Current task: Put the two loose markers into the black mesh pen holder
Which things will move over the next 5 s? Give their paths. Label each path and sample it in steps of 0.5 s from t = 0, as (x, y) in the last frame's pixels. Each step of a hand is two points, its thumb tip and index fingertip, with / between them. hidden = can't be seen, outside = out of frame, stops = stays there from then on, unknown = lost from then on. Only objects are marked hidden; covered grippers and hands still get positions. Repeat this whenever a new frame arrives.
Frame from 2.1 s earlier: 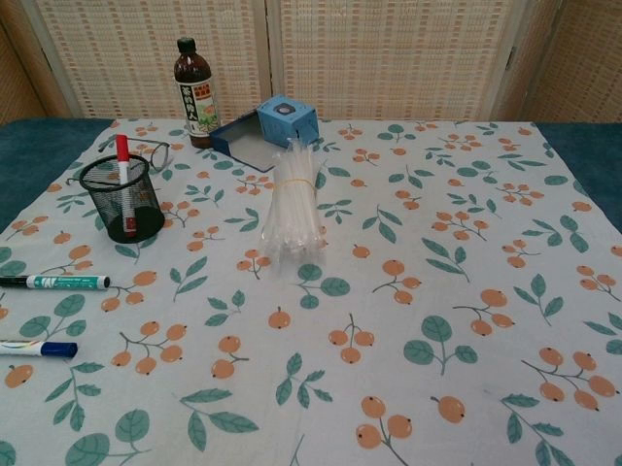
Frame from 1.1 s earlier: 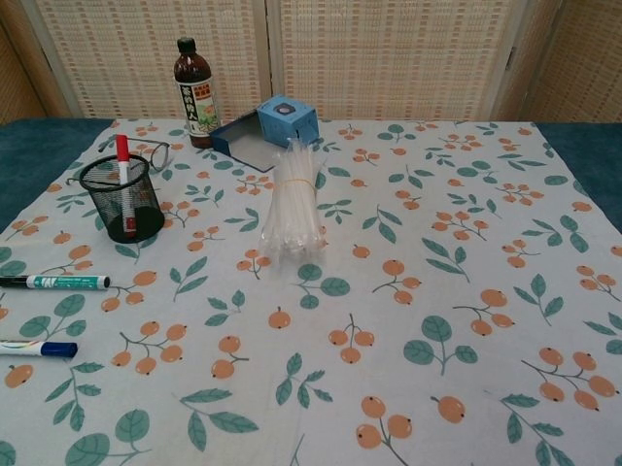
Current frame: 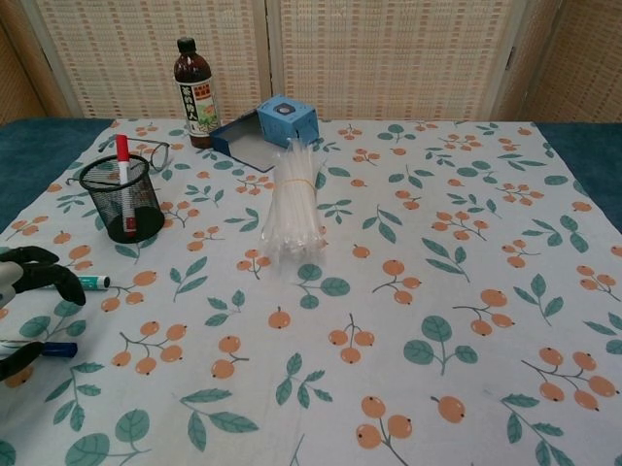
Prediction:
white marker with blue cap: (21, 348) (21, 348) (21, 348) (20, 350) (17, 354) (10, 349) (23, 224) (124, 124) (134, 129) (129, 153) (134, 179)
black five-fingered robot hand: (42, 347)/(82, 303) (28, 348)/(67, 306) (18, 362)/(55, 316) (24, 368)/(56, 326) (38, 366)/(61, 336) (23, 360)/(41, 341) (43, 225)/(51, 206) (123, 107)/(136, 98) (134, 113)/(147, 102) (123, 119)/(143, 96) (75, 178)/(102, 145)

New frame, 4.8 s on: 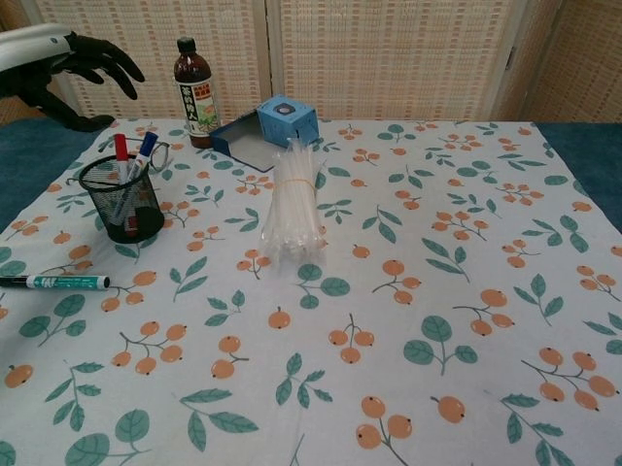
green marker with black cap: (53, 282) (53, 282) (53, 282) (53, 282) (53, 282) (47, 286) (23, 229) (74, 103) (109, 96) (127, 137) (133, 170)
black five-fingered robot hand: (113, 119)/(143, 81) (17, 266)/(41, 241) (50, 275)/(78, 241) (69, 287)/(99, 251) (71, 299)/(96, 271) (68, 297)/(85, 278) (42, 239)/(55, 219) (83, 99)/(92, 94) (115, 86)/(122, 85) (133, 125)/(141, 120) (141, 148)/(161, 134)

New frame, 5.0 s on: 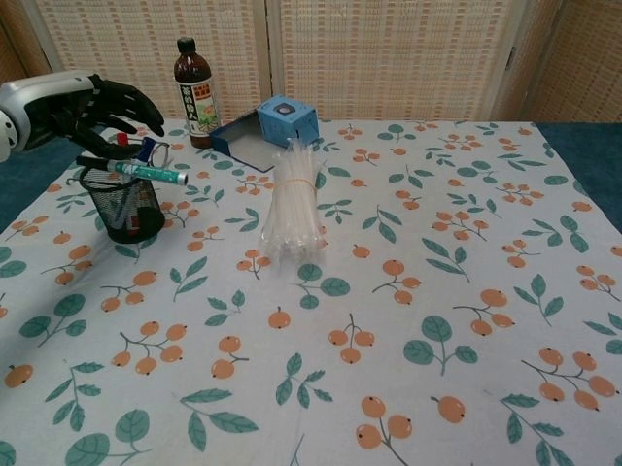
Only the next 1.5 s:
green marker with black cap: (133, 170) (113, 194) stops
black five-fingered robot hand: (141, 148)/(161, 134) (41, 121)/(76, 83) outside outside

